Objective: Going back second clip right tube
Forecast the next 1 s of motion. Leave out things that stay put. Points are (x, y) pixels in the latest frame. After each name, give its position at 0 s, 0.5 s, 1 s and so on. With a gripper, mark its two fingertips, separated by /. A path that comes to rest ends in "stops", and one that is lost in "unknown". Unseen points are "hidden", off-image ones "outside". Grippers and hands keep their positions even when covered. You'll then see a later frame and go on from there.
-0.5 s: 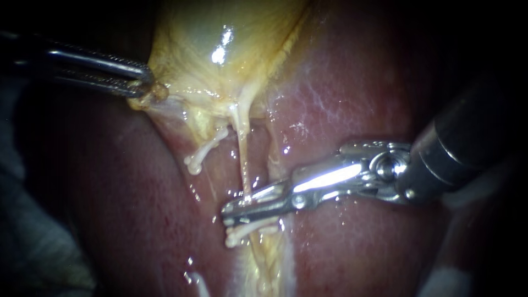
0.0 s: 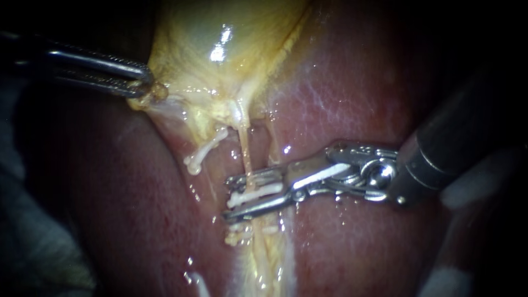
right gripper: (227, 181)/(223, 218) (250, 173)/(245, 218) (294, 154)/(293, 206)

